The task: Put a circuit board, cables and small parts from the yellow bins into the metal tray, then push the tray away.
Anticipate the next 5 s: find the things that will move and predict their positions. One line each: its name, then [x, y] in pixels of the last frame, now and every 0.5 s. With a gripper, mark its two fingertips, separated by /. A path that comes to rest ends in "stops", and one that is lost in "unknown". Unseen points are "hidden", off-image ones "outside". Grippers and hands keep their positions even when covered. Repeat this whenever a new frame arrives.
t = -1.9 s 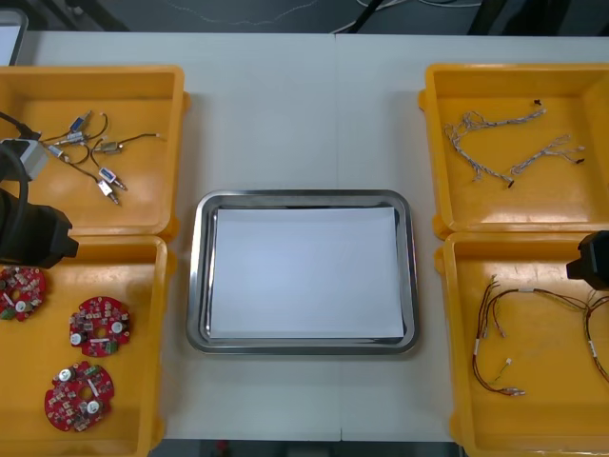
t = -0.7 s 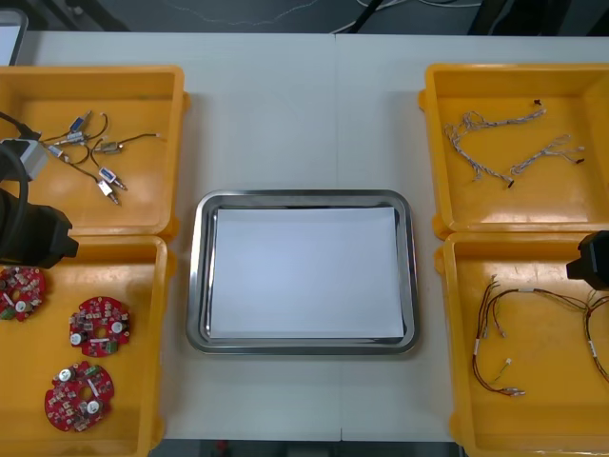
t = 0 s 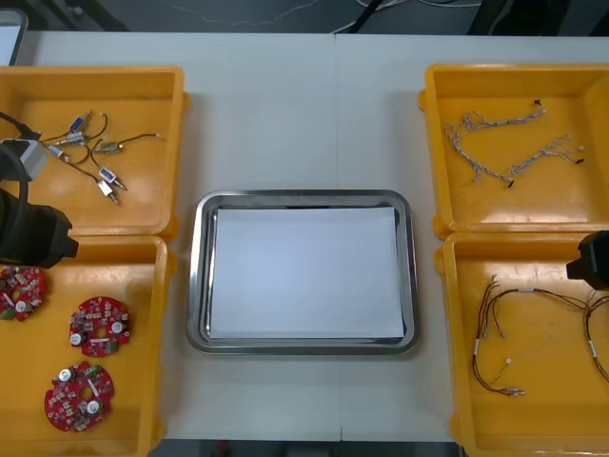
robot's left gripper: [74, 251]/[37, 248] [74, 251]/[37, 248] [74, 251]/[37, 248] [74, 254]/[37, 251] [72, 263]/[35, 261] [40, 283]/[2, 285] outside outside outside [2, 292]/outside [28, 303]/[9, 339]
robot's right gripper: [568, 274]/[606, 276] [568, 274]/[606, 276] [568, 274]/[606, 276] [568, 274]/[606, 276] [577, 298]/outside [588, 309]/outside [607, 316]/outside [597, 329]/outside [589, 338]/outside [583, 340]/outside [575, 344]/[607, 343]

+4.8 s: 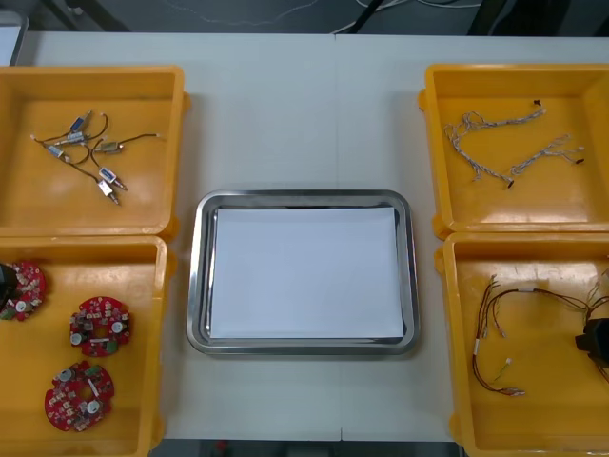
multicoloured wire harness: [601, 331] [601, 331] [603, 332] [607, 338] hidden hidden hidden hidden [556, 286] [550, 283] [545, 279]
robot's left gripper: [17, 297]/outside [43, 309]/[28, 345] [47, 336]/[32, 373] [69, 337]/[54, 372] [86, 342]/[71, 376] [95, 340]/[79, 373] [94, 343]/[78, 376] [91, 354]/[75, 387] [94, 358]/[78, 392] [94, 363]/[78, 397] [92, 367]/[85, 381]
robot's right gripper: [578, 343]/outside [577, 344]/[601, 344] [588, 344]/[589, 344] [602, 355]/[603, 355] outside outside outside [580, 289]/[581, 288] [528, 291]/[528, 291] [530, 286]/[530, 285] [530, 282]/[531, 282]

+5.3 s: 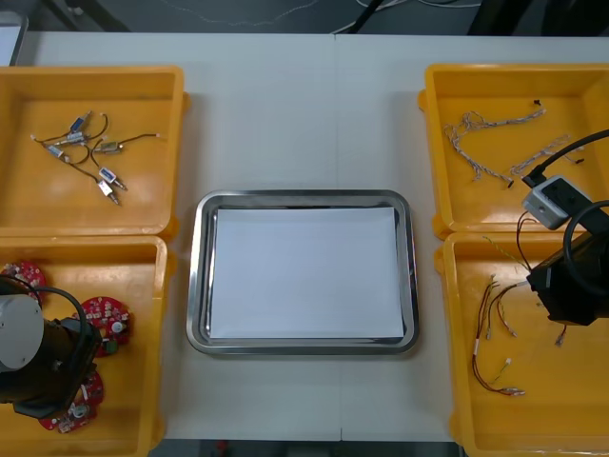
round red circuit board: [69, 398] [55, 402] [20, 379] [0, 319] [19, 284] [50, 248] [114, 216] [158, 226] [192, 220] hidden hidden
robot's left gripper: [90, 371]/[86, 377] [74, 374]/[71, 381] [43, 362]/[38, 368] [16, 300]/[11, 307] [52, 279]/[45, 282] [89, 251]/[82, 252] [144, 232]/[137, 232] [180, 235]/[174, 235] [211, 231]/[205, 230] [239, 248]/[233, 247] [256, 263]/[250, 261]

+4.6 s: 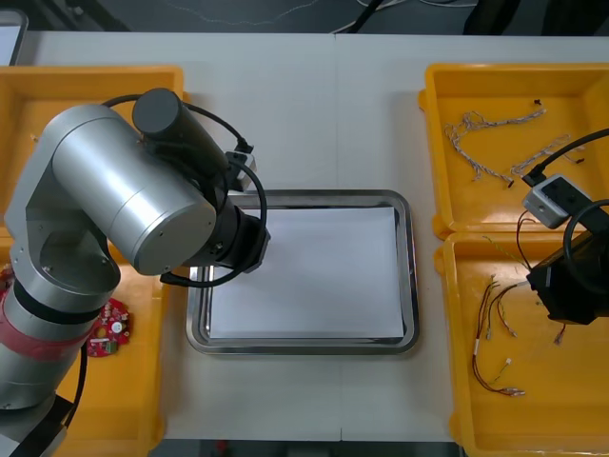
multicoloured wire harness: [542, 277] [542, 277] [542, 277] [542, 277] [542, 277] [542, 277] [542, 277] [541, 277] [537, 278] [475, 278] [414, 289]
robot's left gripper: [242, 251]/[236, 249] [257, 266]/[251, 264] [260, 288]/[254, 286] [267, 292]/[261, 289] [262, 305]/[256, 303] [260, 310]/[254, 308] [272, 313]/[245, 302] [269, 296]/[240, 284] [226, 237]/[196, 230] [140, 180]/[106, 182] [81, 185]/[48, 190]
robot's right gripper: [530, 281]/[531, 281] [530, 281]/[531, 281] [530, 281]/[531, 281] [530, 281]/[531, 281] [530, 281]/[531, 281] [530, 281]/[531, 281] [530, 281]/[531, 281] [530, 281]/[531, 281] [529, 282]/[530, 282] [462, 283]/[462, 282] [412, 300]/[412, 299]

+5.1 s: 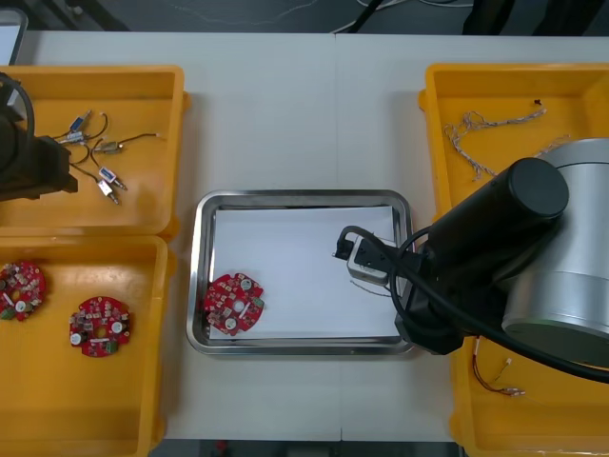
multicoloured wire harness: [402, 291] [372, 293] [337, 297] [333, 299] [333, 300] [333, 297] stops
robot's left gripper: [75, 188]/[42, 194] [60, 176]/[29, 185] [65, 154]/[33, 165] [107, 162]/[82, 178] [119, 166]/[96, 182] [112, 170]/[88, 186] [109, 189]/[86, 206] [108, 191]/[87, 206] [108, 191]/[86, 206] [112, 192]/[90, 206] [112, 192]/[91, 206]
robot's right gripper: [408, 305]/[408, 304] [384, 304]/[384, 303] [333, 313]/[334, 312] [337, 310]/[337, 309] [332, 315]/[333, 300] [333, 319]/[337, 286] [350, 294]/[358, 261] [381, 255]/[401, 229] [405, 208]/[436, 194] [449, 183]/[484, 180] [504, 156]/[540, 160]

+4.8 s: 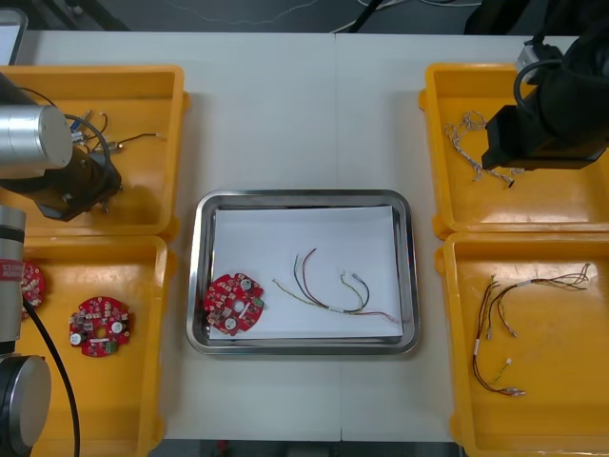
small silver solenoid with lead: [100, 194] [100, 194] [100, 194] [94, 204] hidden hidden [160, 185] hidden hidden hidden hidden
twisted white cable: [547, 155] [547, 155] [547, 155] [547, 155] [547, 155] [547, 155] [547, 155] [545, 154] [546, 151] [546, 147] [556, 139]
robot's left gripper: [112, 192]/[91, 206] [112, 192]/[92, 205] [106, 198]/[99, 202] [101, 208]/[94, 212] [87, 186]/[79, 190] [127, 170]/[118, 172] [185, 192]/[176, 193] [229, 226]/[220, 226] [234, 237]/[225, 236] [240, 241]/[231, 240] [242, 245]/[234, 244]
robot's right gripper: [484, 167]/[520, 168] [524, 155]/[561, 161] [545, 145]/[580, 155] [559, 133]/[591, 147] [538, 128]/[565, 144] [539, 138]/[563, 155] [527, 151]/[550, 168] [529, 157]/[542, 167] [535, 161]/[536, 161] [537, 146]/[538, 146] [546, 134]/[547, 134]

